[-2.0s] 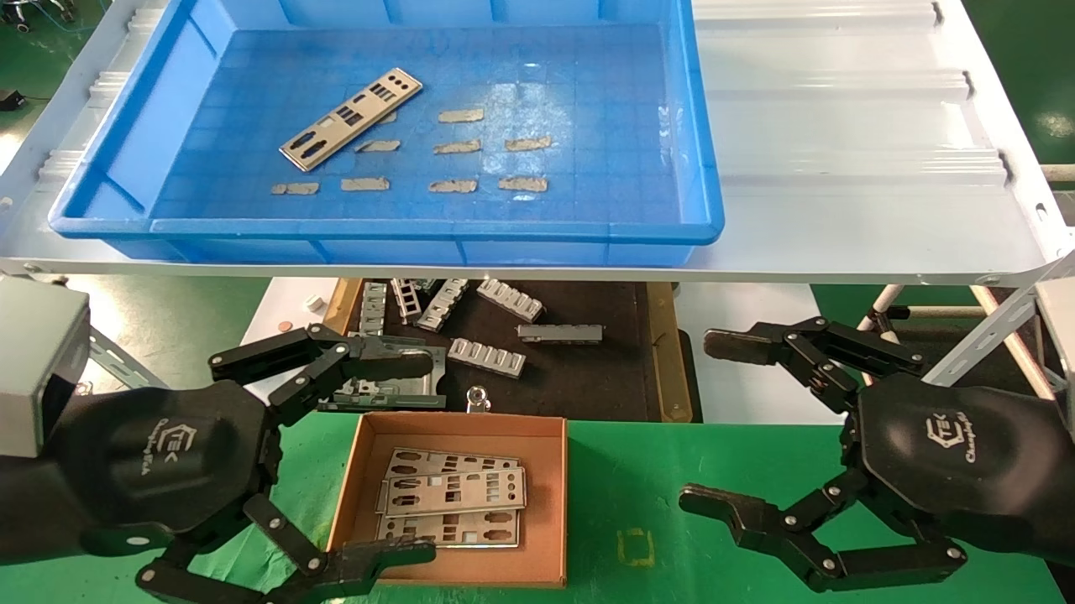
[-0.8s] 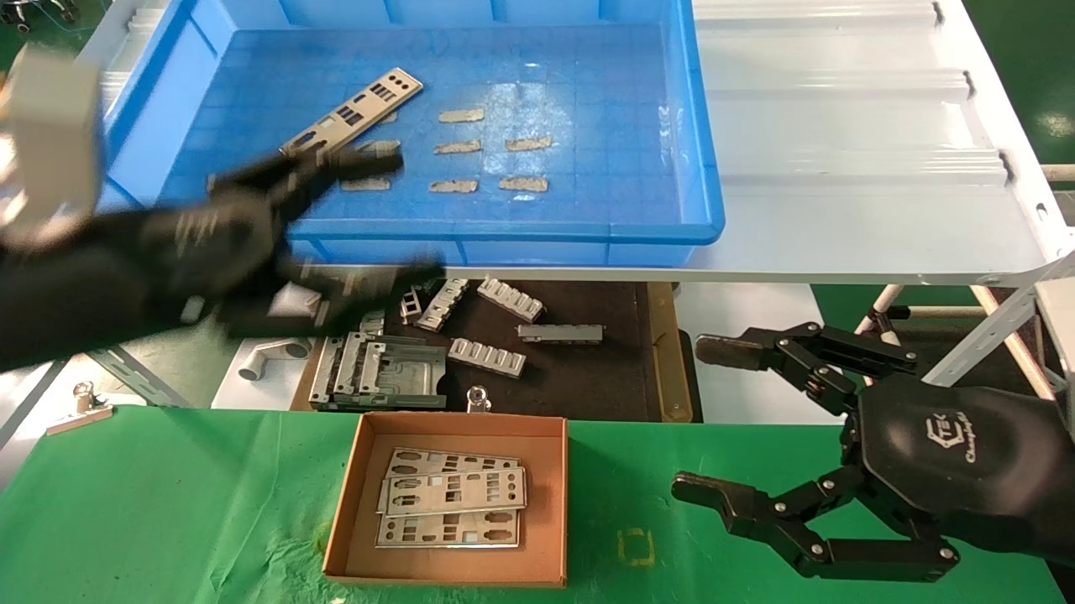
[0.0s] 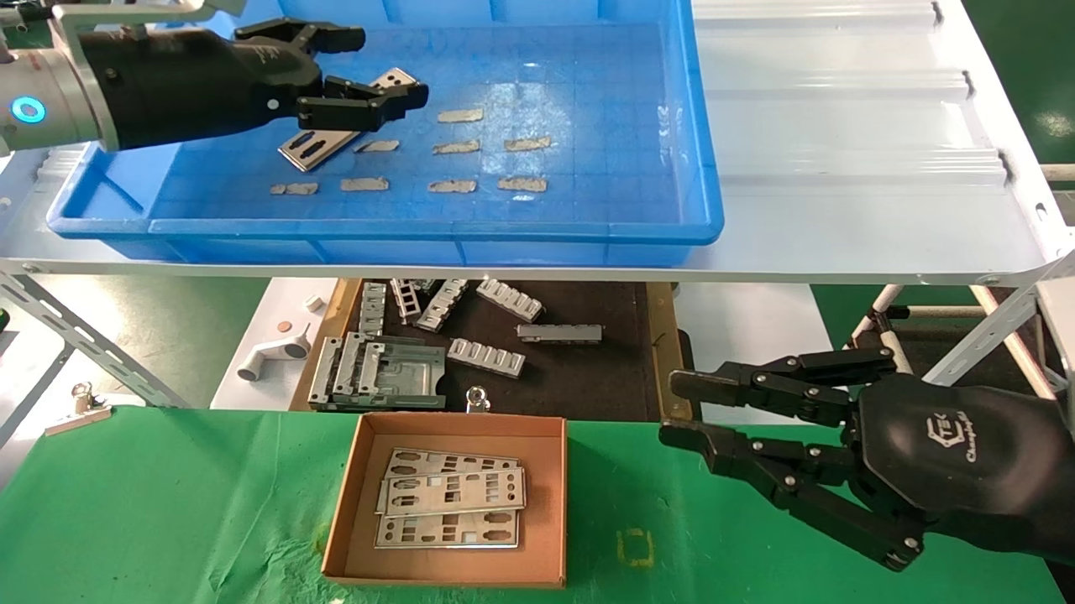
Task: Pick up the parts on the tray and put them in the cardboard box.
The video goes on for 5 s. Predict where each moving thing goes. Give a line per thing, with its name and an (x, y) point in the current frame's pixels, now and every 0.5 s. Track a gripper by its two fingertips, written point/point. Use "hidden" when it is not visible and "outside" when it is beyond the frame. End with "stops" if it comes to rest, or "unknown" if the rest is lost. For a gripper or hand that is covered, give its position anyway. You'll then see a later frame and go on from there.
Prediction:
perforated metal plate: (351, 119) (351, 119) (351, 119) (351, 119) (351, 119) (346, 103) (361, 97) (386, 171) (405, 310) (424, 449) (457, 516)
robot's left gripper: (371, 113)/(321, 61) (361, 134)/(312, 86) (352, 129)/(300, 86) (357, 138)/(310, 99) (354, 139)/(323, 114) (347, 115)/(328, 98) (361, 77)/(345, 53) (352, 132)/(343, 92) (377, 413)/(384, 368) (414, 531)/(421, 495) (452, 534)/(454, 502)
robot's right gripper: (684, 441)/(689, 394) (682, 422)/(683, 411) stops

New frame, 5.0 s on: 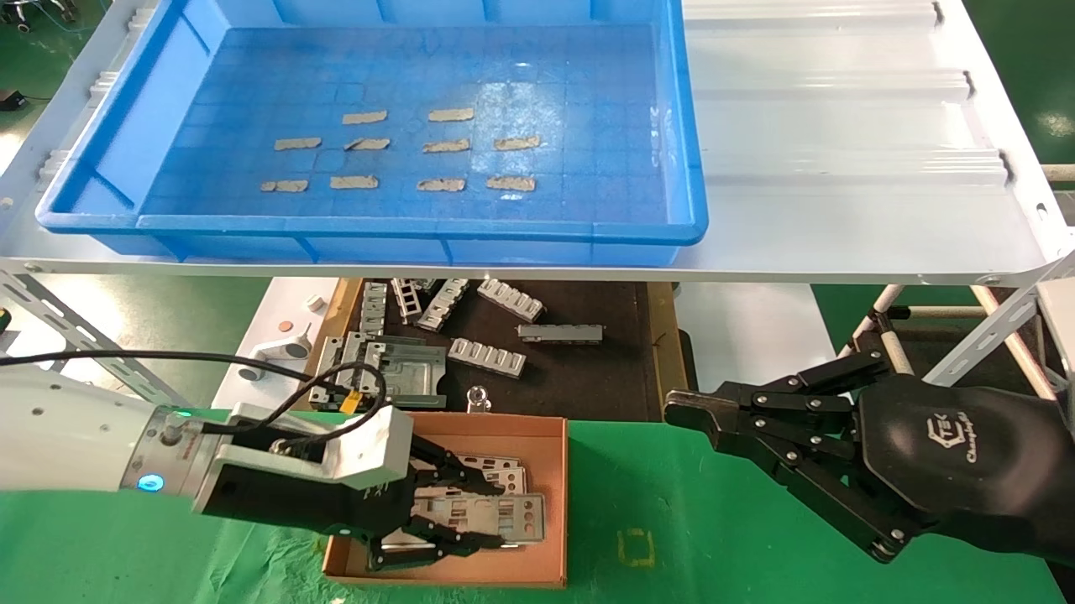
robot's left gripper: (452, 533)/(454, 501) (451, 524)/(453, 491) (446, 535)/(449, 479) (440, 545)/(445, 466) (455, 541)/(455, 451) (461, 525)/(455, 427) (441, 515)/(434, 404) (399, 526)/(395, 393) (371, 546)/(372, 395) (376, 542)/(376, 394) (377, 540)/(377, 394)
robot's right gripper: (682, 419)/(683, 414) (683, 419)/(683, 413) (683, 419)/(683, 413) (683, 419)/(683, 413) (682, 420)/(683, 412) (683, 433)/(687, 401) (691, 462)/(699, 380) (702, 483)/(712, 368) stops

